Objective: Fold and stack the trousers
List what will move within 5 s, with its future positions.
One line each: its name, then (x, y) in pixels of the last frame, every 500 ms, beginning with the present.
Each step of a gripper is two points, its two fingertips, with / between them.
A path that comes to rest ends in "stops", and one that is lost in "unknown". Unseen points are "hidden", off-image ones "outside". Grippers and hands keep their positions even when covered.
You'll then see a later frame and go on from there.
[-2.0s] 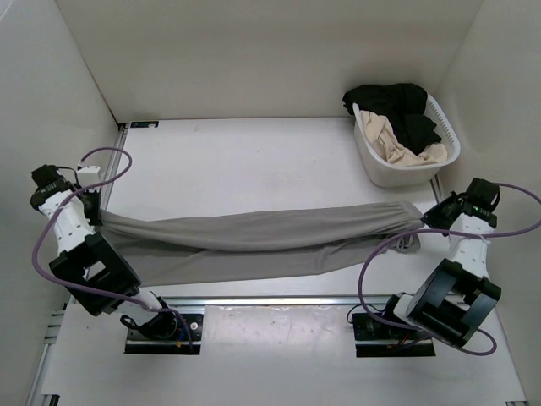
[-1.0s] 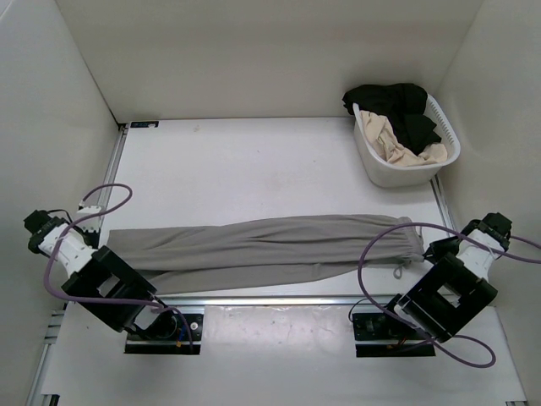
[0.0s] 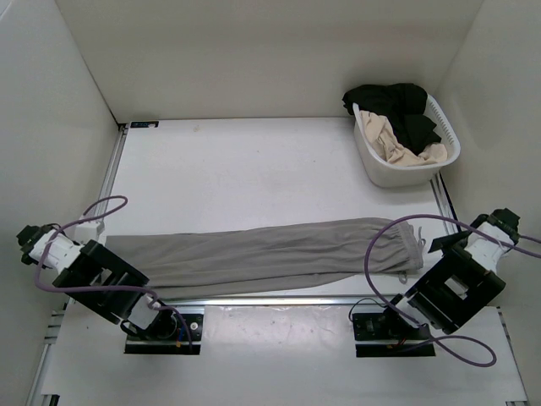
grey trousers: (260, 258) (260, 258) (261, 252) (263, 236) (264, 225) (264, 225) (264, 225) (269, 228) (269, 231) (273, 231) (276, 230)
robot's left gripper: (88, 278)/(100, 279) (100, 249)/(111, 253) (129, 256)/(139, 259) (137, 214)/(146, 217) (127, 211)/(140, 216) (128, 237)/(143, 243) (127, 239)/(141, 244) (126, 242)/(140, 248) (129, 231)/(146, 237) (145, 229)/(162, 236) (149, 238)/(165, 244)
robot's right gripper: (431, 253)/(439, 272) (400, 216)/(405, 219) (364, 251)/(365, 252) (373, 221)/(374, 221) (363, 208)/(374, 213) (388, 231)/(406, 251) (392, 227)/(401, 249) (407, 234)/(407, 235) (418, 205)/(419, 205) (431, 244)/(431, 244) (426, 221)/(433, 227)

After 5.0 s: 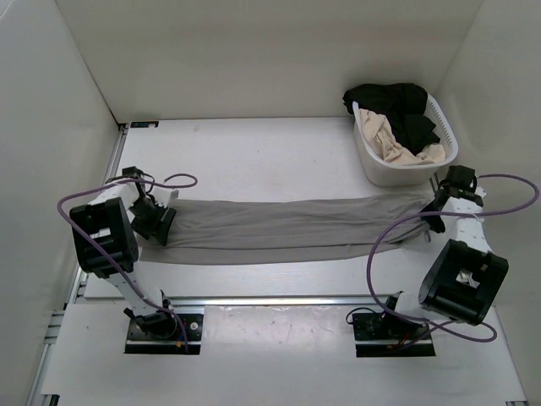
grey trousers: (276, 230) (276, 230) (276, 230) (276, 231) (275, 232) (263, 234) (245, 234) (239, 234) stops
robot's left gripper: (149, 238)/(165, 244) (149, 239)/(166, 245) (148, 239)/(165, 246) (145, 240)/(163, 247) (141, 242)/(160, 248) (141, 242)/(160, 248) (142, 241)/(161, 247) (145, 233)/(163, 239) (135, 202)/(157, 210) (234, 172)/(247, 193) (274, 210)/(284, 228)
robot's right gripper: (426, 221)/(433, 228) (417, 227)/(434, 244) (424, 218)/(439, 234) (423, 221)/(431, 229) (428, 227)/(429, 227) (407, 209)/(408, 209) (305, 225)/(306, 225) (251, 237)/(268, 238) (233, 238)/(261, 236) (337, 226)/(361, 235) (352, 234)/(372, 247)

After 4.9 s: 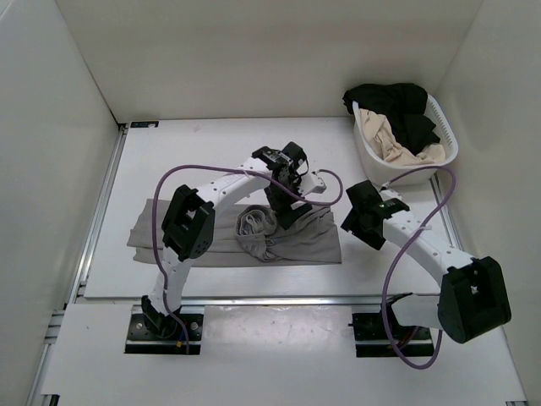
grey trousers: (238, 234) (238, 234) (238, 234) (238, 234) (234, 235) (232, 235) (232, 235) (233, 231) (233, 231) (233, 232) (261, 232)
robot's left gripper: (278, 208)/(287, 228) (268, 230)/(272, 238) (265, 234)/(268, 241) (259, 238)/(259, 238) (221, 263)/(221, 263) (222, 226)/(232, 245) (224, 229)/(224, 230) (230, 209)/(230, 210) (218, 206)/(232, 215) (178, 198)/(199, 206) (153, 223)/(175, 229)
robot's right gripper: (350, 230)/(370, 243) (353, 241)/(372, 254) (347, 244)/(368, 257) (344, 247)/(365, 260) (343, 249)/(364, 262) (332, 249)/(354, 261) (332, 261)/(334, 262) (335, 263)/(335, 263) (325, 247)/(348, 256) (325, 239)/(326, 239) (356, 234)/(356, 234)

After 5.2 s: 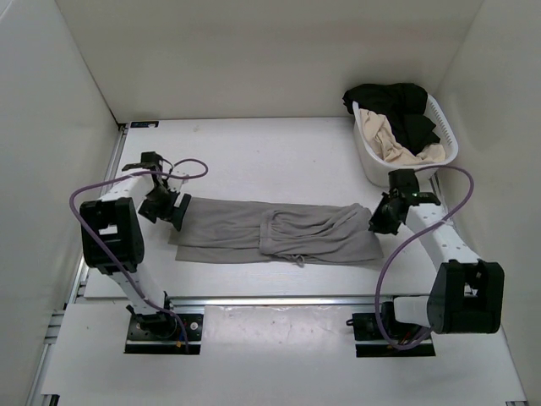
grey trousers: (277, 233) (310, 228) (285, 236) (281, 238) (280, 238) (279, 237) (278, 229) stops
robot's left gripper: (158, 222)/(180, 229) (181, 217)/(201, 224) (214, 215)/(231, 224) (211, 204)/(229, 213) (234, 208)/(250, 221) (245, 225)/(246, 225) (236, 197)/(252, 211) (232, 221)/(243, 240) (240, 238)/(242, 240) (232, 244)/(234, 248) (225, 212)/(238, 233)
robot's right gripper: (372, 229)/(372, 229) (340, 187)/(340, 187) (251, 236)/(251, 236) (220, 239)/(238, 236) (310, 229)/(333, 235) (327, 250)/(334, 253) (321, 253)/(327, 255) (325, 203)/(341, 209) (329, 212)/(330, 212) (338, 209)/(338, 209) (333, 207)/(342, 210)

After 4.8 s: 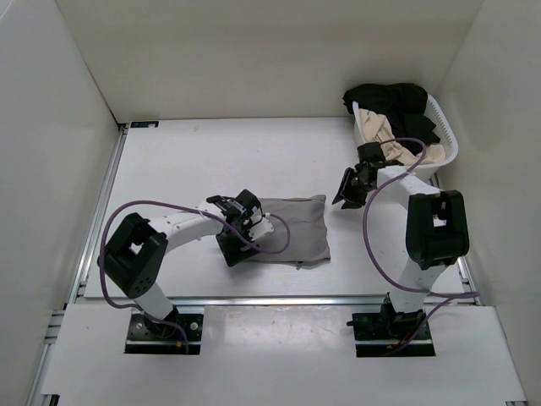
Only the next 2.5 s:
robot's left gripper: (223, 242)/(233, 264) (233, 196)/(243, 206) (242, 209)/(242, 209) (228, 199)/(244, 209) (150, 152)/(177, 158) (119, 194)/(147, 192)
robot's right gripper: (333, 203)/(341, 207) (324, 213)/(325, 213) (311, 231)/(312, 232) (308, 205)/(332, 210) (400, 187)/(432, 201) (406, 196)/(439, 210)

